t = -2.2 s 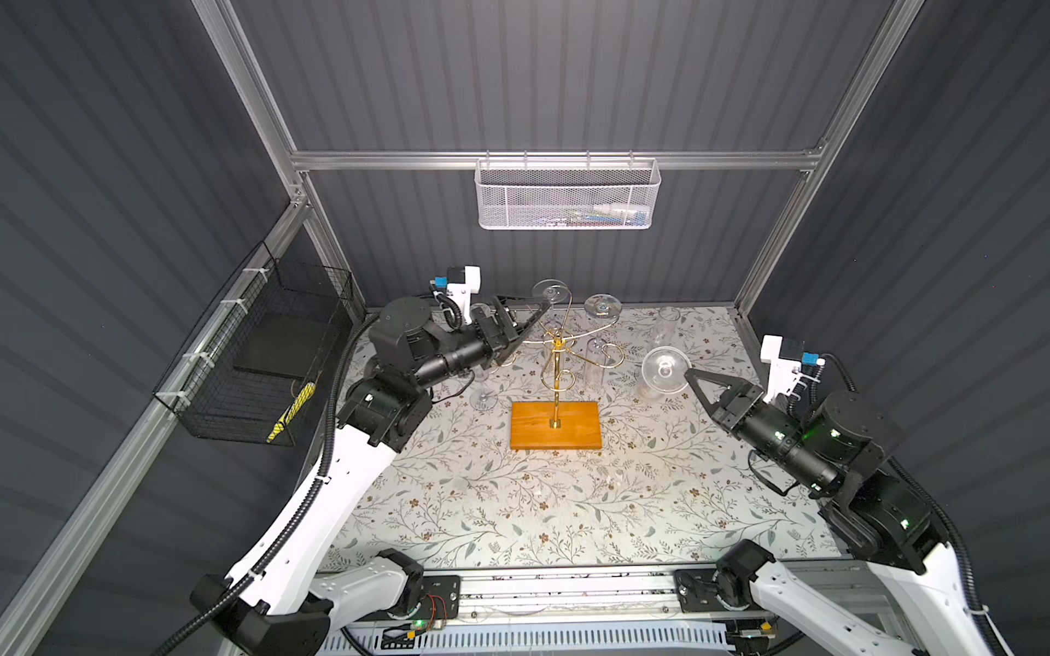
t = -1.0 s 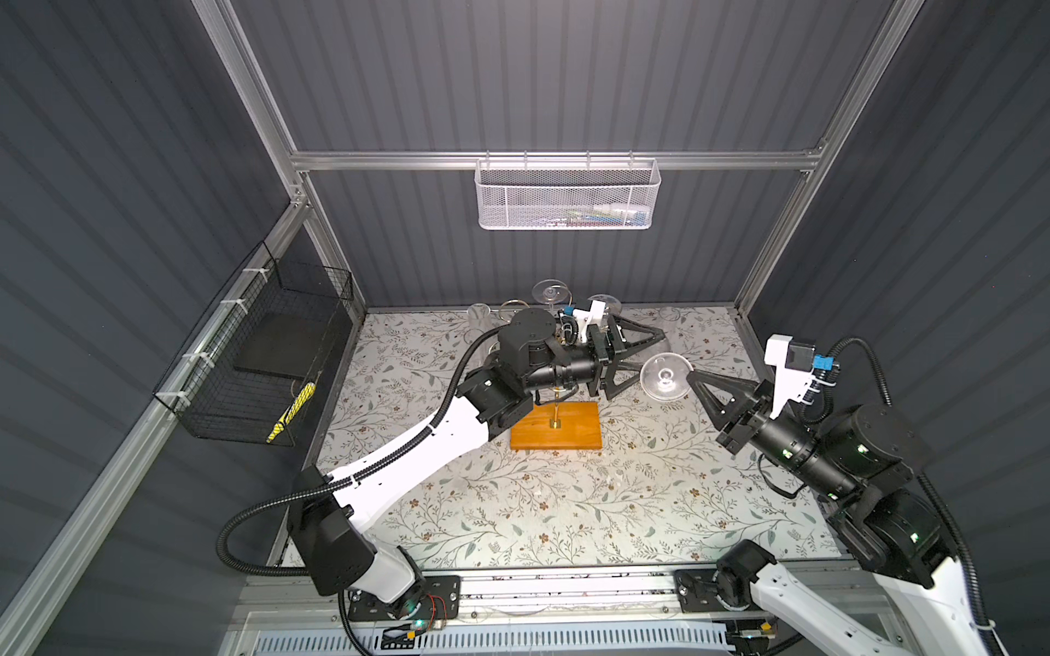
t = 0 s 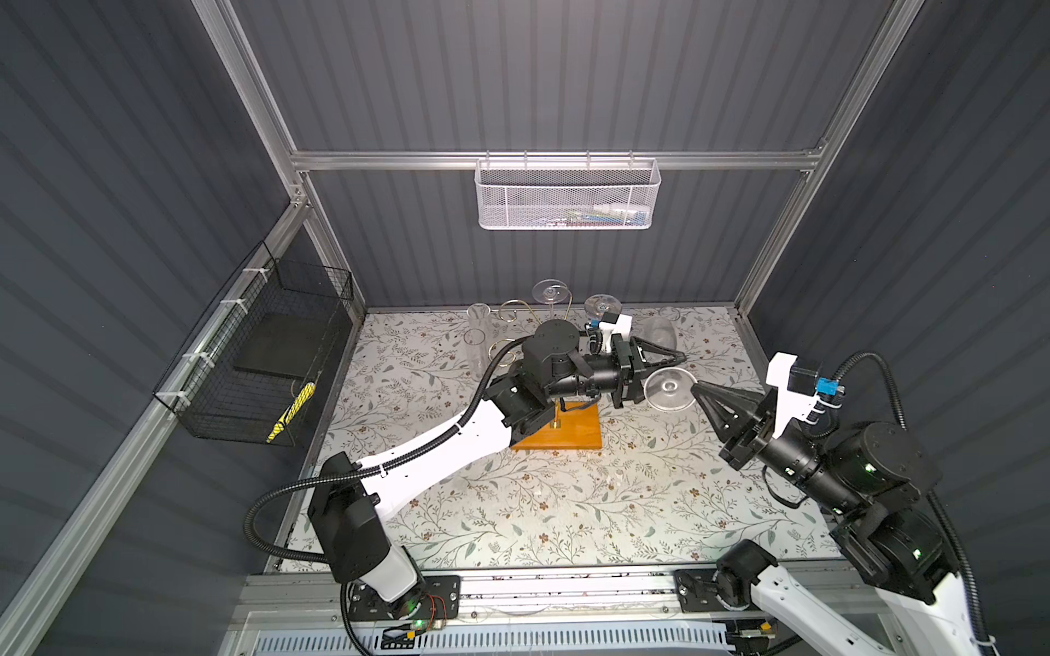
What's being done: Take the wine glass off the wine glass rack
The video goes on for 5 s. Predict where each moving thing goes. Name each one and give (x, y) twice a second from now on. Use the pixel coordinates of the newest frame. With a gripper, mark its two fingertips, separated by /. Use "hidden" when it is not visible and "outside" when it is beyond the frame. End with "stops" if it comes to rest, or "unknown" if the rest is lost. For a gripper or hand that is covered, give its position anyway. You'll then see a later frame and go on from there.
clear wine glass: (666, 366) (670, 350) (674, 339) (681, 319) (676, 298) (665, 297) (668, 306) (669, 312) (668, 313) (678, 321) (695, 337)
robot's left gripper: (680, 374)/(685, 358) (684, 372)/(686, 365) (686, 366)/(687, 362) (693, 348)/(694, 345) (666, 343)/(670, 344) (643, 339)/(646, 343) (640, 348)/(644, 352) (643, 351)/(647, 356) (642, 350)/(647, 358) (626, 337)/(650, 371) (570, 326)/(604, 363)
robot's right gripper: (692, 385)/(694, 383) (690, 393)/(692, 390) (687, 401)/(690, 397) (699, 403)/(734, 379) (730, 346)/(745, 342) (698, 306)/(711, 303) (672, 298)/(691, 286) (663, 289)/(679, 280) (662, 288)/(677, 280) (669, 292)/(685, 281) (694, 313)/(719, 298)

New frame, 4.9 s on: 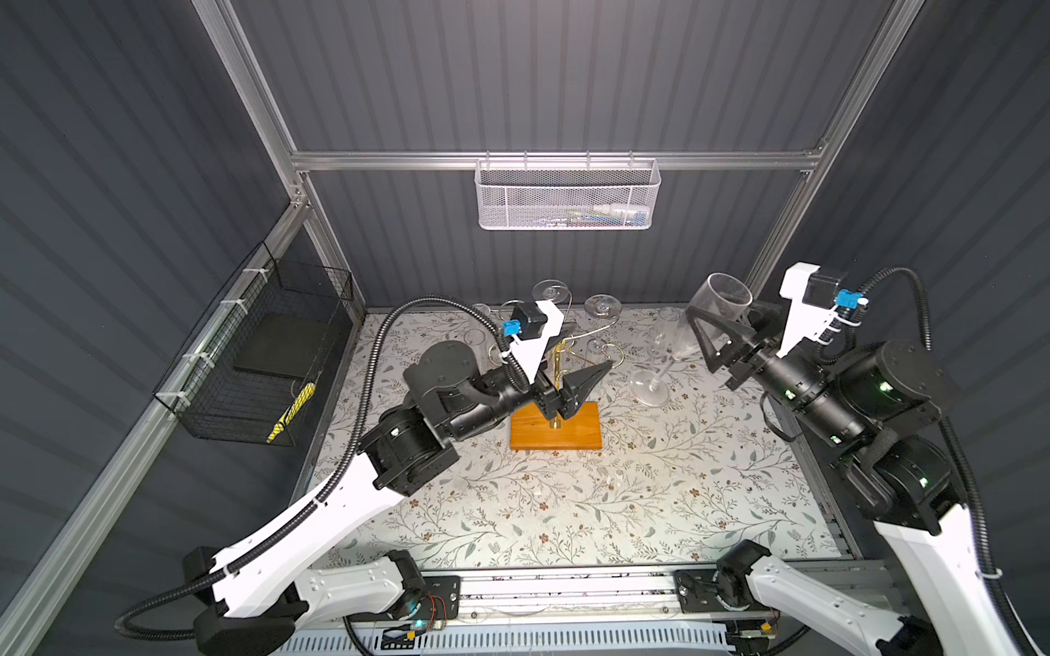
clear wine glass: (692, 333) (710, 366) (692, 377) (668, 374) (657, 374) stops
robot's left gripper: (578, 327)/(611, 364) (537, 333)/(574, 366) (517, 344)/(555, 375) (517, 345)/(556, 374) (516, 343)/(557, 373) (516, 346)/(557, 375) (509, 347)/(550, 377) (505, 347)/(547, 376) (494, 337)/(542, 365) (473, 289)/(528, 308) (462, 289)/(510, 297)
robot's right gripper: (690, 309)/(713, 294) (697, 344)/(727, 333) (669, 368)/(696, 363) (649, 368)/(673, 365) (644, 362)/(668, 358) (642, 364)/(666, 361) (639, 364)/(668, 359) (635, 362)/(672, 356) (675, 342)/(717, 335) (659, 294)/(682, 292) (628, 295)/(633, 302)

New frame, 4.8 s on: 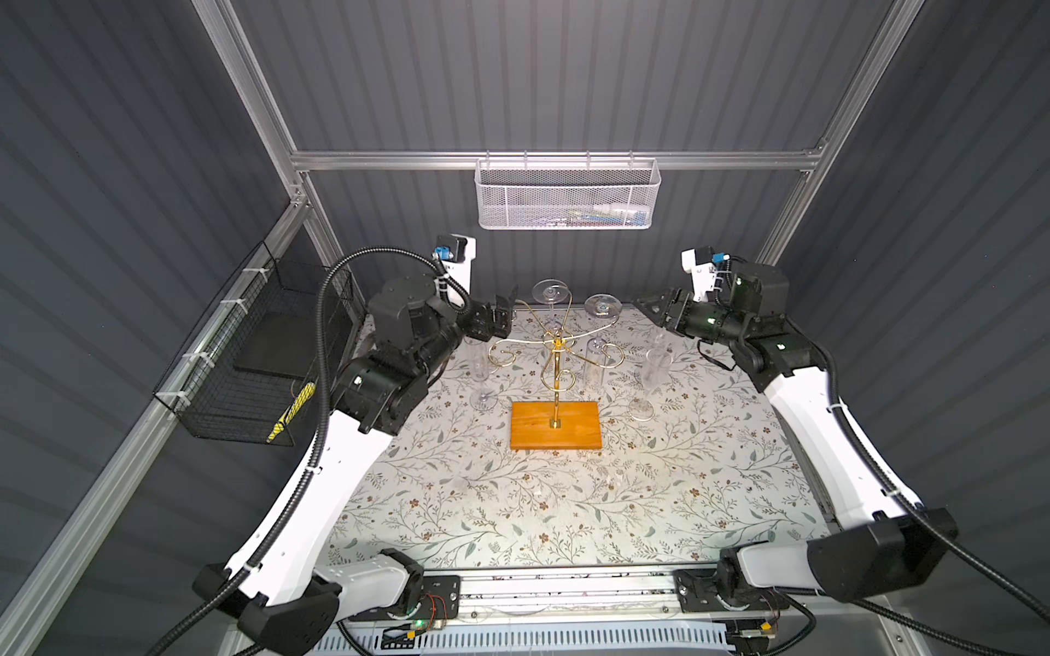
robot's left gripper: (464, 275)/(516, 289) (463, 303)/(508, 309) (465, 303)/(508, 310) (463, 305)/(507, 312) (463, 305)/(507, 312) (463, 305)/(508, 313) (462, 305)/(506, 313) (461, 307)/(506, 315) (458, 306)/(503, 315) stops
robot's right gripper: (633, 299)/(644, 305) (619, 295)/(622, 303) (617, 294)/(618, 301) (614, 296)/(615, 302) (614, 294)/(615, 299) (610, 296)/(611, 301) (610, 294)/(610, 296) (610, 294)/(610, 296) (612, 294)/(612, 296) (621, 297)/(621, 299) (622, 302)/(622, 304)

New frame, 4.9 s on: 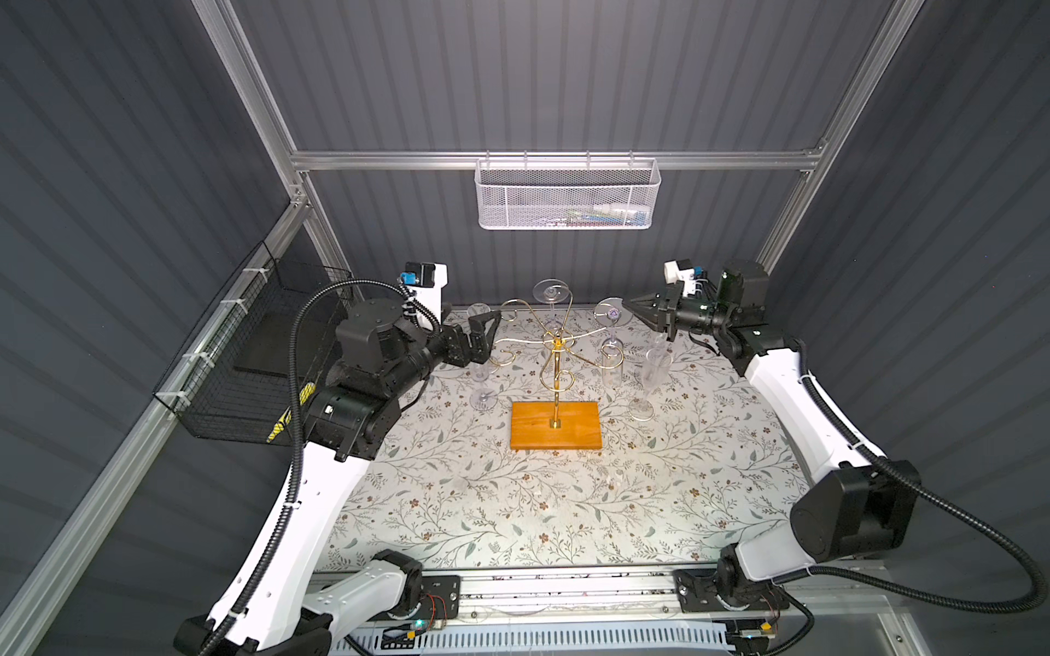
clear wine glass: (610, 333) (597, 335) (587, 321) (589, 290) (609, 264) (615, 269) (613, 276) (607, 282) (599, 290) (592, 298) (587, 303)
robot's left gripper: (452, 306)/(499, 315) (451, 309)/(497, 317) (447, 312)/(494, 319) (465, 313)/(501, 308) (505, 305)/(516, 281) (529, 299)/(528, 269) (556, 306)/(553, 273) (577, 306)/(572, 274) (583, 298)/(575, 267) (592, 295)/(582, 264) (592, 289)/(584, 266)
robot's right gripper: (622, 302)/(622, 304) (608, 300)/(608, 302) (596, 284)/(596, 286) (596, 258)/(596, 260) (618, 243)/(618, 244) (628, 253)/(628, 252) (631, 272)/(631, 270) (630, 303)/(630, 300) (626, 329)/(625, 325) (624, 348)/(623, 344) (619, 357)/(619, 352)

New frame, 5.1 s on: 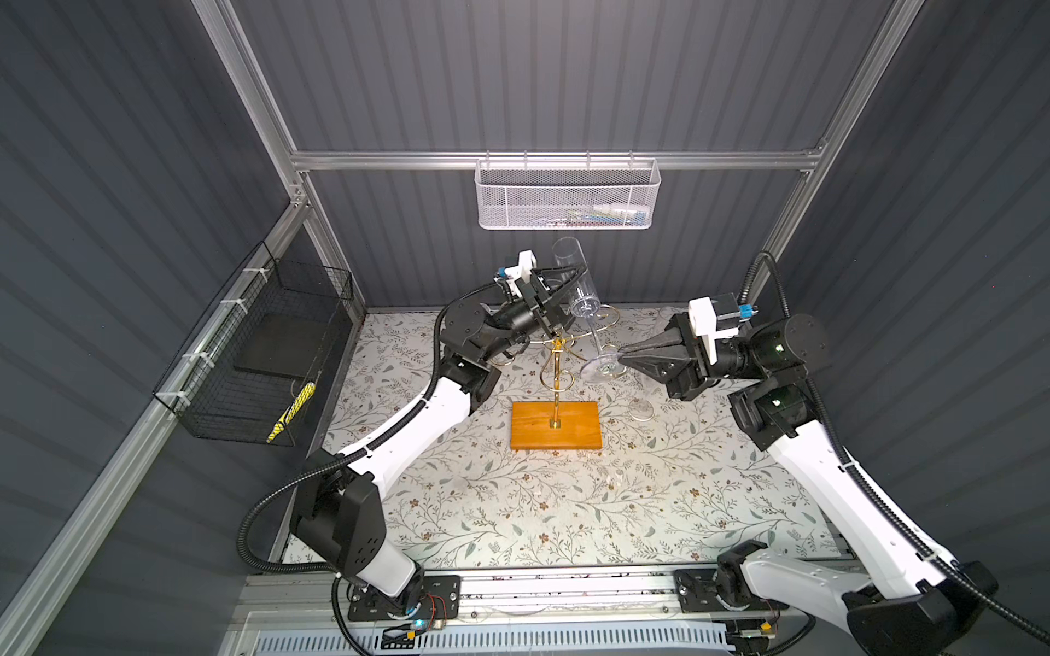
clear wine glass: (586, 303) (586, 305) (587, 305) (529, 311) (471, 317) (453, 363) (440, 401) (453, 403) (467, 404) stops
robot's left gripper: (591, 287)/(583, 266) (590, 281)/(582, 265) (589, 281)/(583, 266) (574, 271)/(572, 258) (461, 282)/(472, 281) (415, 347)/(438, 348) (426, 378)/(449, 377) (444, 388)/(466, 388) (459, 392)/(479, 393) stops
robot's right gripper: (620, 359)/(619, 355) (621, 369)/(620, 364) (630, 398)/(625, 328) (660, 391)/(685, 316) (672, 402)/(702, 332) (680, 414)/(713, 347) (675, 415)/(709, 353) (669, 416)/(705, 359) (654, 414)/(689, 360) stops

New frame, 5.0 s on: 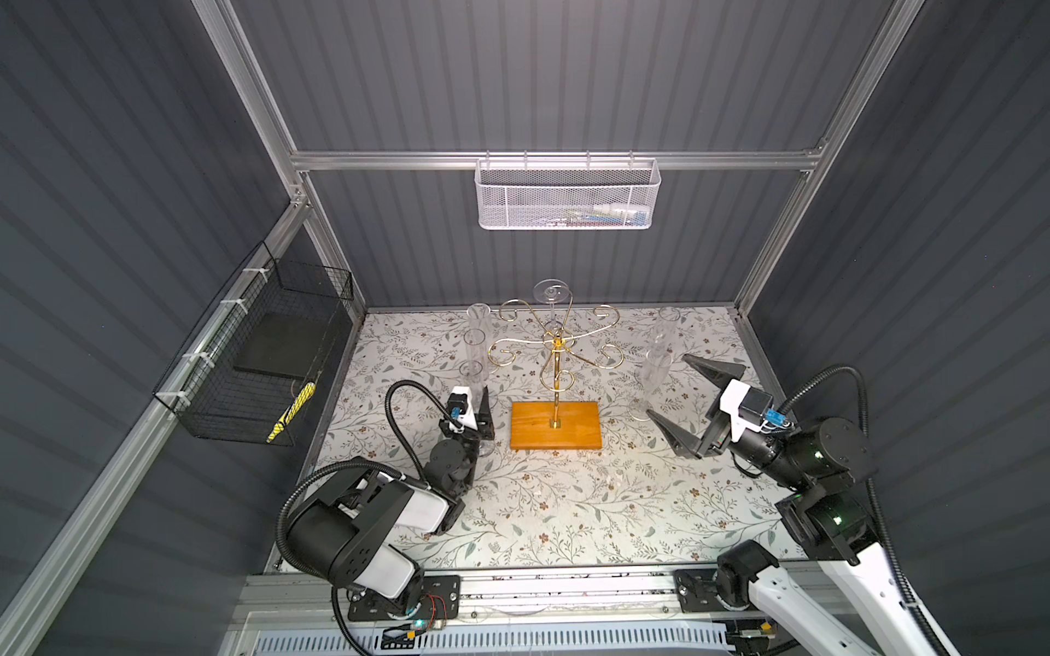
robot's left gripper: (466, 389)/(486, 390) (462, 393)/(488, 395) (457, 394)/(487, 396) (450, 399)/(493, 403) (451, 384)/(497, 393) (445, 357)/(495, 367) (426, 283)/(481, 291) (489, 266)/(519, 268) (532, 275)/(545, 271) (536, 278)/(546, 275) (535, 283)/(545, 280)
robot's right gripper: (648, 409)/(682, 356) (648, 409)/(683, 356) (650, 410)/(684, 357) (655, 414)/(690, 360) (668, 402)/(708, 353) (691, 320)/(733, 303) (606, 286)/(637, 292) (634, 293)/(661, 298) (661, 314)/(686, 318) (661, 319)/(684, 324) (659, 321)/(681, 326)

